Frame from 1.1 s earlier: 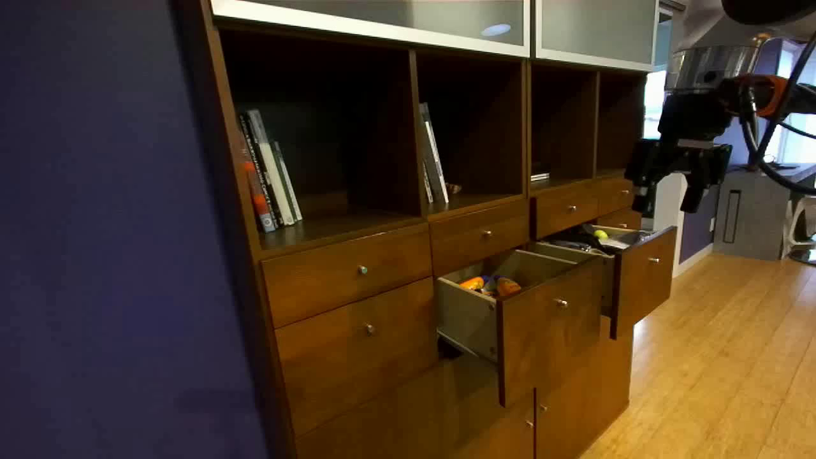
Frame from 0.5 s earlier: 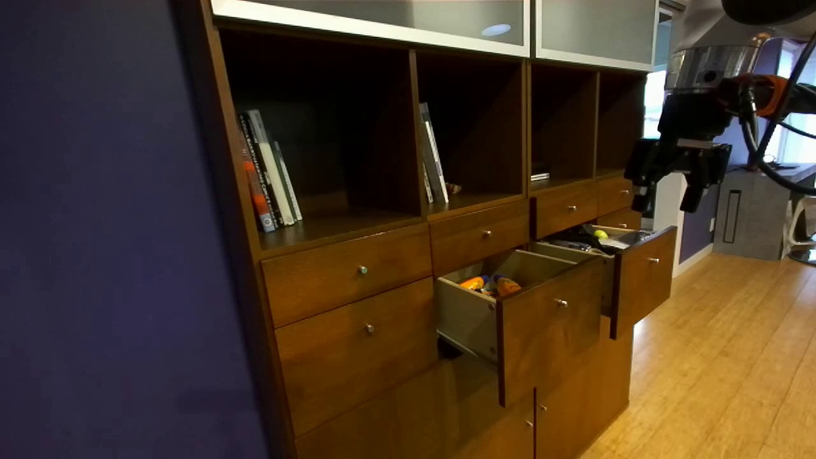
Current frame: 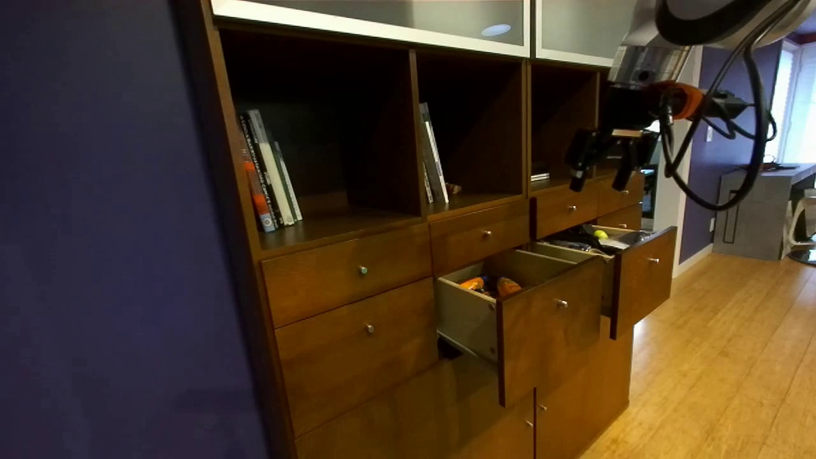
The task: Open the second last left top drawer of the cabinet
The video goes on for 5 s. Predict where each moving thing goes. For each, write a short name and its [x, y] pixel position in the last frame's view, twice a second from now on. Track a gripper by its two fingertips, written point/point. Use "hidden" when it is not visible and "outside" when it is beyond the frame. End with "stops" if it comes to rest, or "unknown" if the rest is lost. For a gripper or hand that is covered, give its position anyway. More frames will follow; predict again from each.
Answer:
shallow wooden drawer with metal knob: [481, 237] [481, 237] [481, 237] [481, 237] [481, 237] [481, 237] [481, 237] [481, 237] [488, 240] [498, 244] [513, 250]
gripper: [618, 189]/[578, 191] [558, 196]/[526, 200] [532, 214]/[504, 219] [524, 219]/[497, 225] [521, 223]/[495, 229] [505, 229]/[486, 234] [499, 232]/[485, 235] [491, 235]/[487, 236] [494, 236]/[490, 237] [522, 241]/[519, 242] [556, 248]/[552, 249]

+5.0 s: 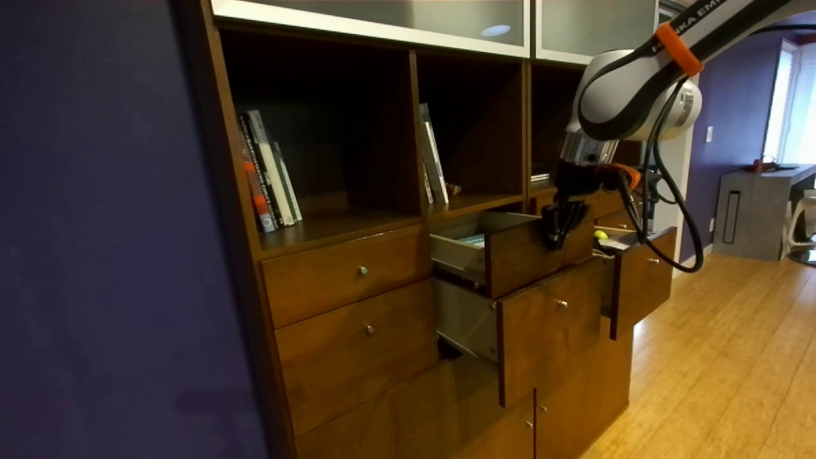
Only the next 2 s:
gripper: [556, 248]/[552, 249] [572, 256]/[564, 259] [589, 251]/[568, 257] [596, 205]/[567, 209] [602, 172]/[570, 172]

